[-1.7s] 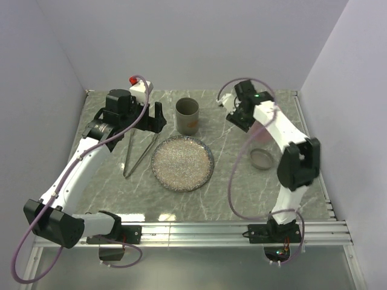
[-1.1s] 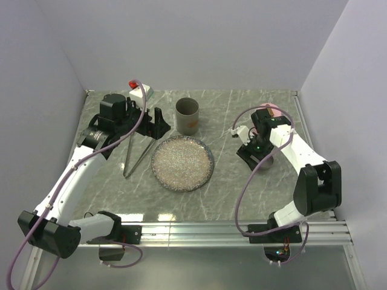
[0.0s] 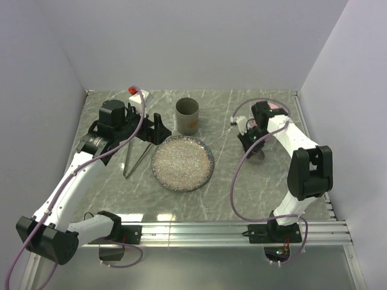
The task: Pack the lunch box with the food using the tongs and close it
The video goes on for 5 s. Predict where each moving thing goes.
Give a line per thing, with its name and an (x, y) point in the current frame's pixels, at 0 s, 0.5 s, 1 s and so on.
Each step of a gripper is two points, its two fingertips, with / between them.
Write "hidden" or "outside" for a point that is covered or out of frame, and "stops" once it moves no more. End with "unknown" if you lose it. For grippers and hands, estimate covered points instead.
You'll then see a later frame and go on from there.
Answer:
grey lid with brown strap: (256, 154) (228, 109) (200, 106) (191, 107) (192, 105) (187, 96) (183, 88) (180, 84) (184, 95) (187, 103) (187, 104)
robot's left gripper: (154, 124)/(171, 132) (169, 123)/(176, 128) (177, 114)/(178, 113) (181, 111)/(182, 108) (186, 109)/(187, 107) (185, 105)/(185, 105) (180, 80)/(180, 80) (177, 90)/(177, 90) (185, 97)/(185, 97) (188, 105)/(188, 105) (188, 105)/(190, 106)
robot's right gripper: (247, 157)/(247, 157) (226, 114)/(226, 114) (203, 113)/(203, 113) (194, 114)/(194, 114) (190, 112)/(190, 112) (190, 112)/(190, 111) (206, 107)/(215, 99) (229, 108)/(242, 102) (230, 111)/(243, 104) stops

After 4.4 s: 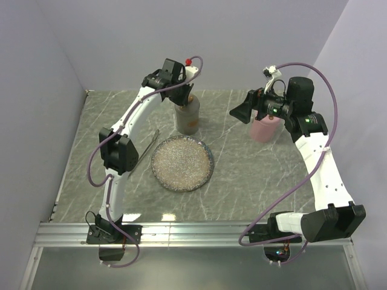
robot's left gripper: (187, 104)/(187, 104) (188, 105)/(189, 106) (186, 104)/(190, 106) (184, 101)/(191, 104) (182, 91)/(186, 92) (180, 96)/(184, 97) (178, 95)/(183, 97) (180, 94)/(183, 95) (180, 96)/(184, 97) (176, 89)/(183, 92) (178, 90)/(184, 95)
robot's right gripper: (230, 111)/(244, 104) (230, 112)/(244, 104) (230, 114)/(244, 107) (230, 115)/(244, 108) (230, 118)/(244, 111) (230, 119)/(244, 112) (230, 121)/(243, 114) stops

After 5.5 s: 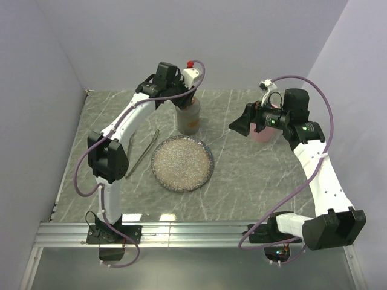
robot's left gripper: (185, 98)/(191, 104) (184, 100)/(190, 107) (185, 103)/(190, 108) (187, 103)/(189, 104) (185, 102)/(186, 103) (185, 102)/(187, 103) (186, 102)/(188, 103) (184, 100)/(190, 103) (185, 92)/(190, 93) (180, 95)/(184, 96) (182, 96)/(186, 97)

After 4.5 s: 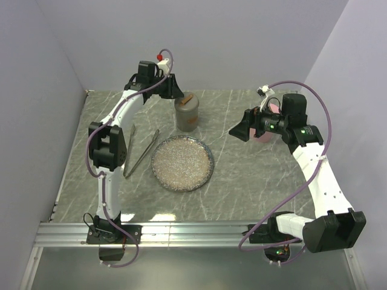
grey lid with brown strap: (187, 102) (187, 102) (187, 102) (187, 102) (187, 102) (187, 102) (188, 102) (191, 103) (201, 108) (211, 111) (220, 115)
grey cylindrical lunch box: (187, 113) (187, 113) (187, 113) (187, 113) (187, 113) (187, 113) (188, 113) (191, 114) (201, 118) (211, 122) (220, 126)
robot's left gripper: (180, 95)/(184, 96) (182, 96)/(186, 97) (183, 96)/(188, 98) (184, 97)/(190, 100) (153, 81)/(159, 78) (159, 103)/(163, 94) (164, 112)/(168, 103) (176, 114)/(179, 107) (202, 122)/(205, 115) (199, 111)/(203, 104) (145, 89)/(153, 81)
robot's right gripper: (229, 131)/(242, 124) (229, 131)/(242, 124) (229, 133)/(242, 126) (229, 134)/(242, 127) (230, 135)/(243, 128) (232, 133)/(246, 127) (234, 133)/(247, 127) (235, 133)/(249, 128) (237, 137)/(251, 130) (231, 134)/(245, 122) (198, 132)/(205, 112)

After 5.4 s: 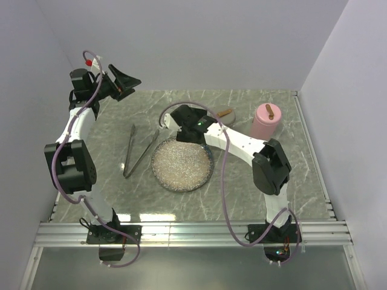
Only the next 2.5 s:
grey lid with brown strap: (224, 115) (227, 115) (231, 115) (234, 116) (238, 117) (241, 117)
grey cylindrical lunch box: (223, 126) (227, 127) (230, 127) (233, 127) (237, 128) (240, 128)
robot's left gripper: (134, 90)/(140, 81) (136, 91)/(140, 81) (136, 90)/(139, 80) (136, 92)/(139, 82) (134, 95)/(140, 86) (119, 97)/(133, 93)
robot's right gripper: (199, 134)/(202, 114) (204, 139)/(204, 120) (215, 137)/(216, 119) (225, 136)/(227, 118) (223, 133)/(227, 115) (215, 114)/(233, 98)

